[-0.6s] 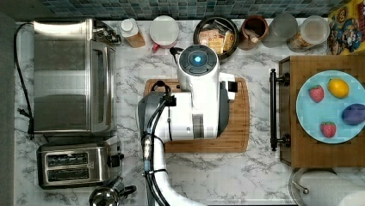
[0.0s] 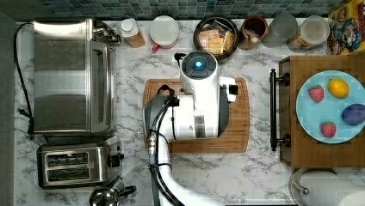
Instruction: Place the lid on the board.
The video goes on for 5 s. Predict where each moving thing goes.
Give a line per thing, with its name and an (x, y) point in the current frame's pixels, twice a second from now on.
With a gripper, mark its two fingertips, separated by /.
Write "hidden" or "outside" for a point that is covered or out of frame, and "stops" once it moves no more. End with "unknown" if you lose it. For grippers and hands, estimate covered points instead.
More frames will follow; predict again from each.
robot gripper: (210, 94)/(210, 101) (218, 101)/(217, 107) (226, 107)/(224, 114) (232, 112)/(230, 118) (234, 109)/(232, 116) (234, 110)/(232, 116) (235, 110)/(232, 117) (235, 109)/(232, 119) (235, 106)/(230, 122) (234, 104)/(228, 125) (232, 102)/(225, 125)

